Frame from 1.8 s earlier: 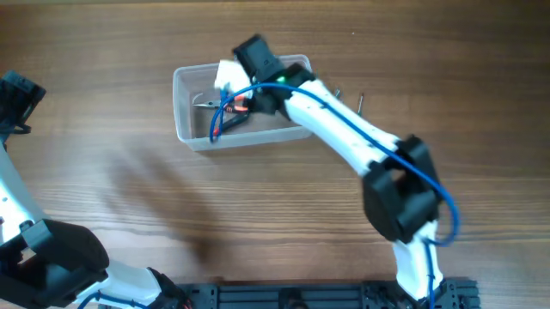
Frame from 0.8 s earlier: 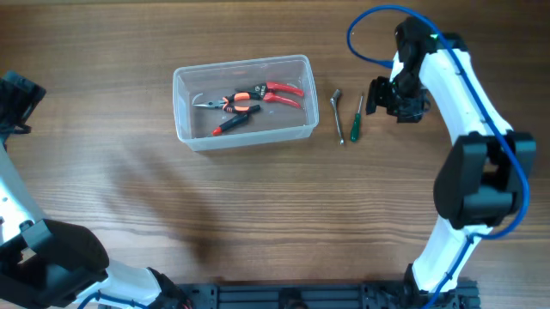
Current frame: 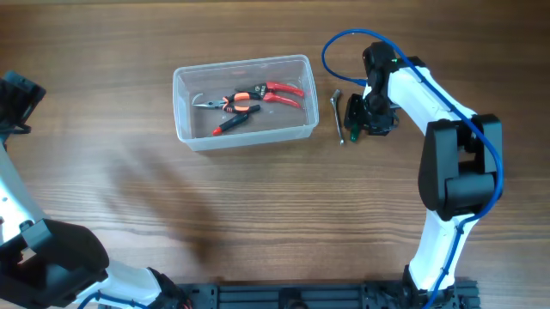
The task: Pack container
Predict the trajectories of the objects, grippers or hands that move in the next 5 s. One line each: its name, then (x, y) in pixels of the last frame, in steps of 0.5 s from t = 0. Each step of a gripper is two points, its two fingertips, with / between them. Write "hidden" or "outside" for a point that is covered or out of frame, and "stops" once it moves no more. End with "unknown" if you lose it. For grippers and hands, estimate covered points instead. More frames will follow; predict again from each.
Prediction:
green-handled screwdriver: (357, 118) (358, 118) (361, 64) (362, 31) hidden hidden hidden (254, 131) stops
robot's right gripper: (348, 127)/(368, 132) (356, 130)/(361, 131) (361, 125)/(367, 126) (282, 39)/(288, 34) (236, 117)/(235, 111) (241, 123)/(240, 114) (251, 72)/(270, 48) (368, 63)/(399, 65) (344, 115)/(362, 116) (336, 124)/(350, 123) (336, 122)/(349, 122)

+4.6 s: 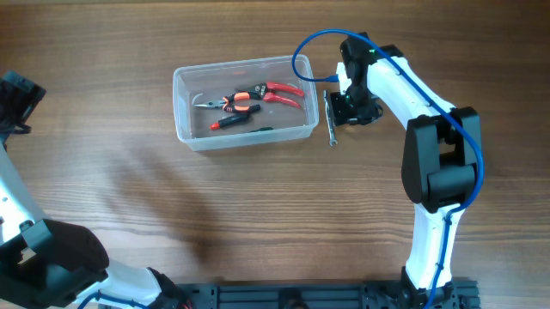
small silver wrench: (330, 118) (330, 118) (330, 118) (330, 118) (333, 118) (342, 120) (354, 123) (361, 123) (365, 123) hidden hidden
robot's right gripper: (336, 124)/(349, 123) (334, 120)/(347, 119) (322, 112)/(338, 111) (325, 108)/(345, 107) (327, 113)/(346, 112) (349, 114)/(364, 114) (356, 116)/(363, 117) (362, 112)/(363, 112) (369, 108)/(371, 108) (338, 37)/(339, 36) (242, 89)/(242, 87)

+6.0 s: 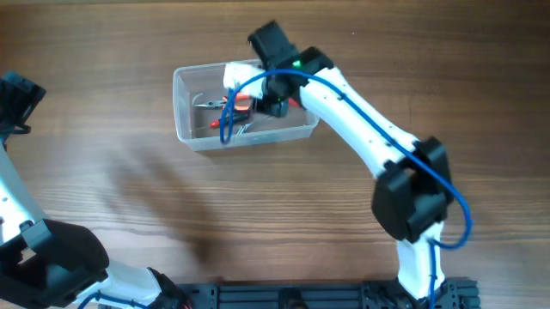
robot's left gripper: (3, 141)/(34, 100) (3, 141)/(34, 100) (3, 141)/(34, 100) (3, 141)/(34, 100) (3, 141)/(34, 100) (3, 141)/(34, 100) (3, 141)/(34, 100) (3, 141)/(34, 100) (3, 141)/(34, 100) (40, 104)/(86, 71) (67, 63)/(123, 43)
robot's right gripper: (257, 104)/(262, 81) (369, 16)/outside (372, 71)/(436, 42) (372, 72)/(436, 42) (439, 82)/(516, 69) (395, 172)/(444, 168) (381, 186)/(425, 182) stops

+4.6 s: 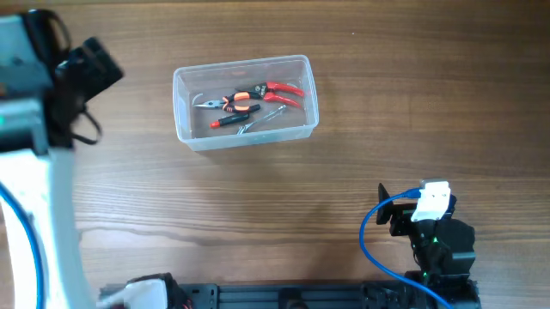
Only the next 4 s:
robot's left gripper: (54, 84)/(104, 55) (75, 84)/(132, 69) (116, 148)/(168, 145) (129, 172)/(175, 166) (134, 177)/(176, 167) stops

